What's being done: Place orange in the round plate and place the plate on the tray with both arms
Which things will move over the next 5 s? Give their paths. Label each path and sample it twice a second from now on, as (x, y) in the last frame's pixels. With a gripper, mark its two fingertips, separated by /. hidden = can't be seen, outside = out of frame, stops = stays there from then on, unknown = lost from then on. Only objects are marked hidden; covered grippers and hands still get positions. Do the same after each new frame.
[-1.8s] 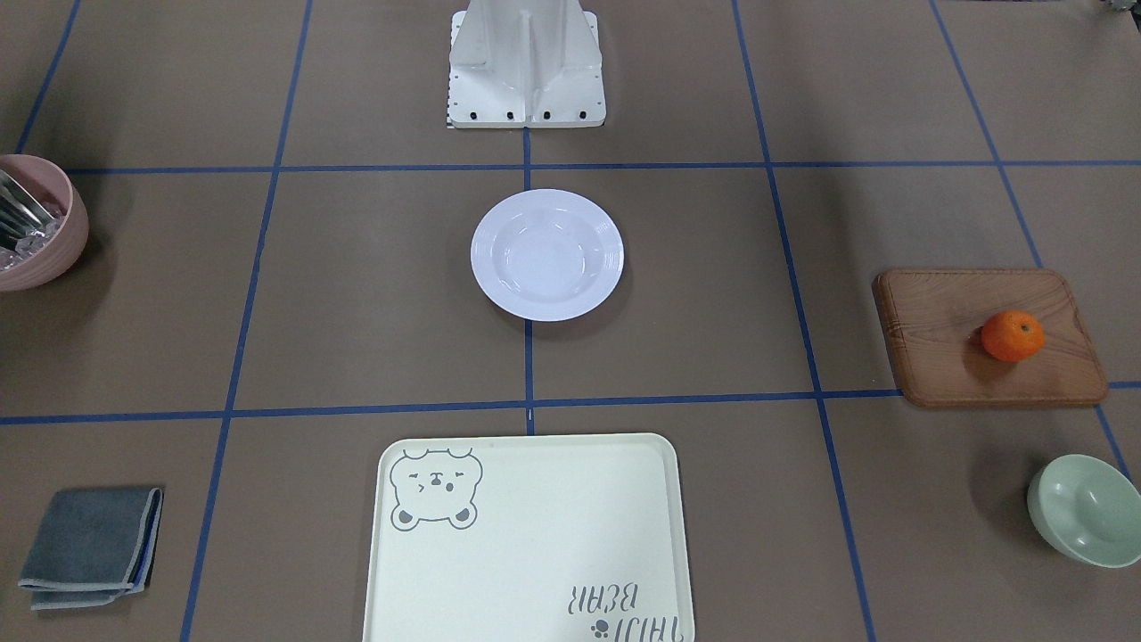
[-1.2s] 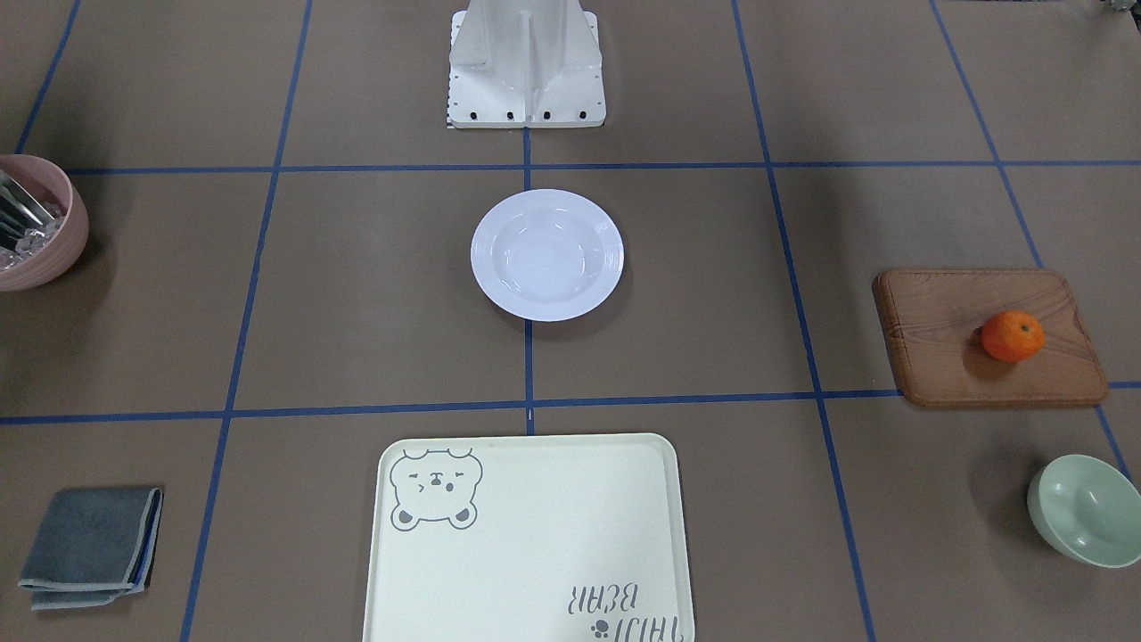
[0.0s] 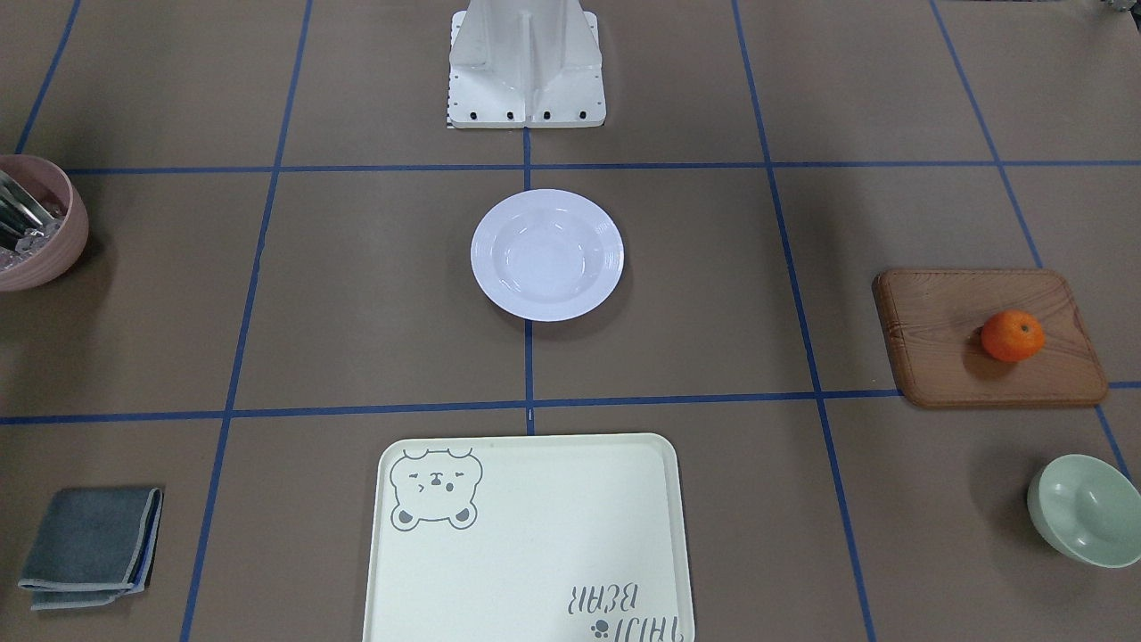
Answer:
orange: (1013, 335) (1013, 335) (1013, 335) (1013, 335) (1012, 337) (1011, 338) (1009, 340) (990, 351) (898, 349) (766, 329) (652, 284)
robot's left gripper: outside outside/(1073, 304) (1078, 331)/(1010, 320) (1059, 331)/(992, 322) (1043, 332)/(979, 323) (1036, 338)/(975, 330) (1022, 345)/(974, 338) (1005, 359)/(956, 348) (951, 357)/(899, 345) (768, 337)/(718, 331) (641, 293)/(591, 291)
robot's right gripper: outside (7, 283)/outside (117, 272)/(26, 273) (143, 268)/(53, 270) (145, 268)/(55, 271) (144, 269)/(54, 272) (143, 269)/(54, 272) (147, 269)/(57, 272) (187, 265)/(100, 277) (243, 255)/(163, 277) (324, 250)/(254, 271)

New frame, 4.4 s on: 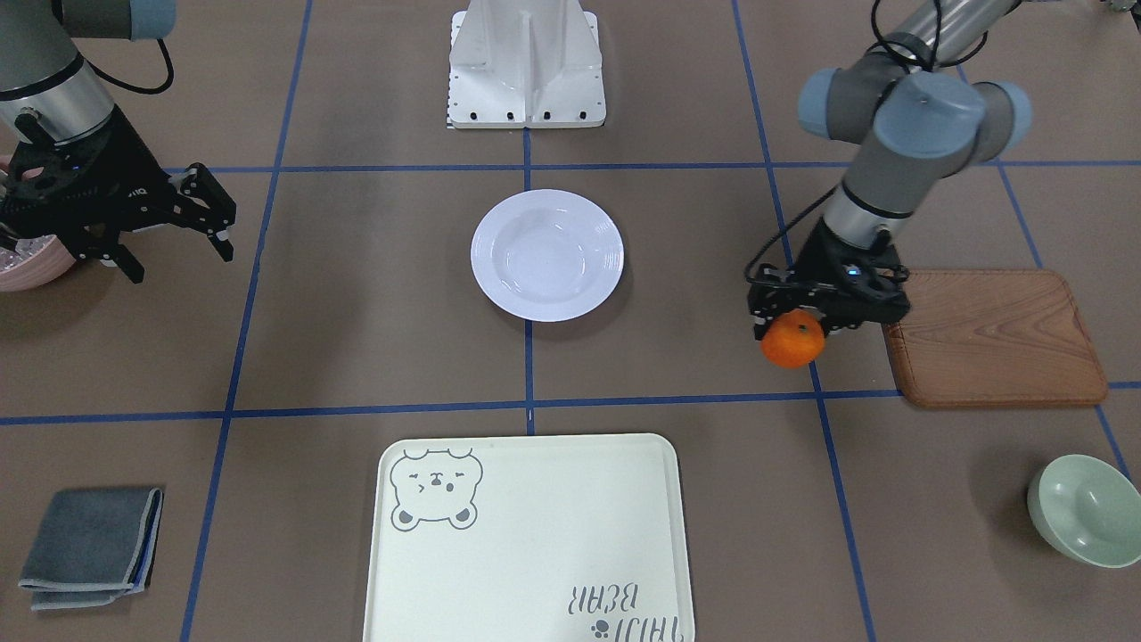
orange: (792, 339) (677, 294) (570, 252) (546, 239) (542, 243) stops
robot's left gripper: (810, 344)/(760, 336) (660, 302)/(610, 300) (593, 256)/(547, 254) (568, 244)/(524, 241) (567, 246)/(509, 242) (621, 262)/(558, 252) (832, 321)/(760, 301) (1104, 319)/(1025, 293) outside outside outside
robot's right gripper: (229, 257)/(147, 277) (308, 252)/(237, 274) (356, 243)/(290, 263) (365, 238)/(300, 260) (365, 239)/(300, 260) (367, 238)/(304, 257) (396, 230)/(340, 241) (427, 221)/(376, 231) (447, 206)/(399, 216) (493, 187)/(455, 191) (517, 195)/(481, 195)

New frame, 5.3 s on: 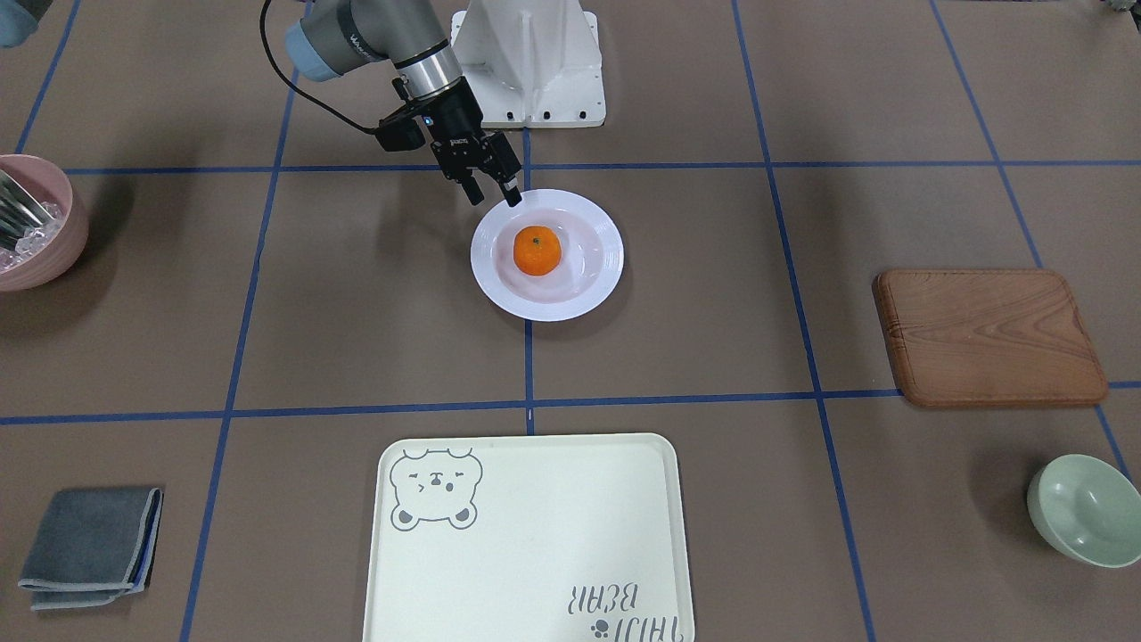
orange: (537, 250) (541, 252) (544, 255) (549, 257) (555, 259) (572, 273) (576, 339) (548, 432) (520, 526) (507, 581) (509, 587)
white round plate: (547, 255) (551, 258) (555, 260) (559, 262) (565, 263) (571, 264) (563, 311) (541, 402) (519, 493) (508, 548) (509, 557)
robot's right gripper: (515, 204)/(480, 203) (519, 218)/(489, 216) (519, 224)/(499, 222) (511, 228)/(505, 227) (520, 222)/(516, 222) (525, 217)/(523, 217) (515, 219)/(514, 220) (484, 305)/(484, 305) (490, 424)/(491, 423) (493, 474)/(494, 473) (525, 458)/(521, 451)

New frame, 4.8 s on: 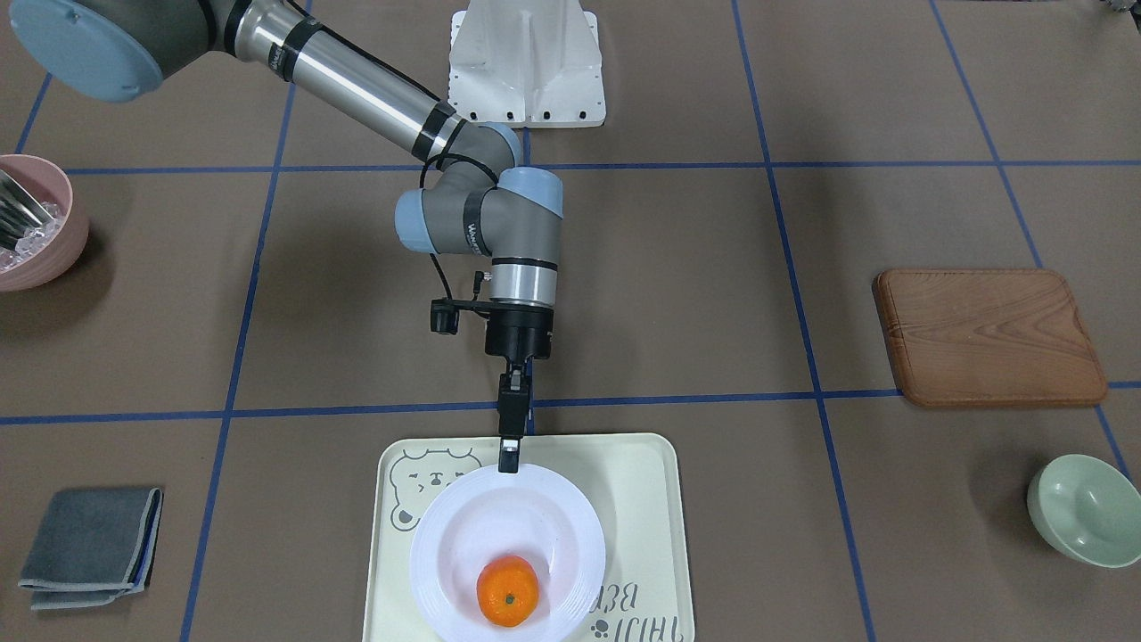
robot's right gripper: (507, 471)/(507, 469) (563, 416)/(541, 406) (564, 378)/(508, 365) (363, 371)/(285, 364) (31, 356)/outside outside outside outside stops

